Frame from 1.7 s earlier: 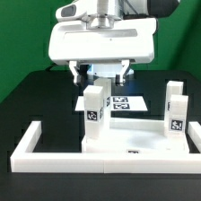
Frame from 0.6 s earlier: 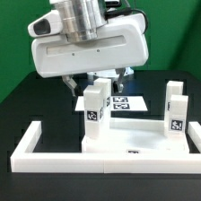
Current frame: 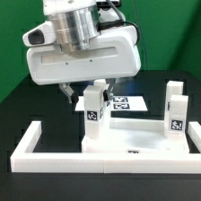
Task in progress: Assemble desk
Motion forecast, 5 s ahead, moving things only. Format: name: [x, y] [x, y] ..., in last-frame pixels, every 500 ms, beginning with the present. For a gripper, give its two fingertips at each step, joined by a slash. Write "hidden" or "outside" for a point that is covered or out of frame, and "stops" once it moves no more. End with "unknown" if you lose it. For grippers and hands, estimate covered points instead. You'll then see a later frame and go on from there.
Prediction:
white desk leg: [94, 113] [98, 114] [102, 116] [106, 117] [110, 117] [112, 118] [112, 118] [106, 119] [108, 119] [110, 120] [111, 120]
white desk top with attached legs: [137, 132] [142, 133] [147, 133] [149, 134] stops
gripper: [76, 102]/[104, 100] [84, 101]/[97, 102] [96, 101]/[101, 105] [107, 103]/[107, 108] [103, 102]/[115, 109] [100, 104]/[126, 109] [101, 106]/[127, 108] [108, 106]/[117, 109] [117, 108]/[116, 113] [117, 106]/[118, 115] [111, 104]/[130, 112]

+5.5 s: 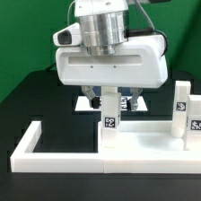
gripper: [97, 107]/[127, 109] [102, 107]/[114, 110] [109, 107]/[109, 112] [106, 106]/[113, 114] [98, 108]/[123, 112] [104, 109]/[135, 109] [101, 108]/[115, 110] [106, 106]/[110, 110] [109, 106]/[109, 112] [105, 108]/[127, 113] [98, 110]/[131, 111]

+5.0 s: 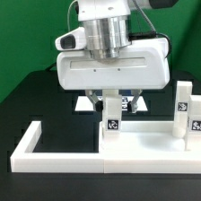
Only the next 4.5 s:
gripper: [98, 110]/[131, 111] [104, 110]/[117, 112] [112, 108]/[114, 113] [114, 109]/[112, 114] [105, 109]/[124, 115] [96, 112]/[129, 111] [104, 111]/[118, 112] [108, 109]/[116, 113] [114, 109]/[111, 114] [115, 108]/[109, 116]

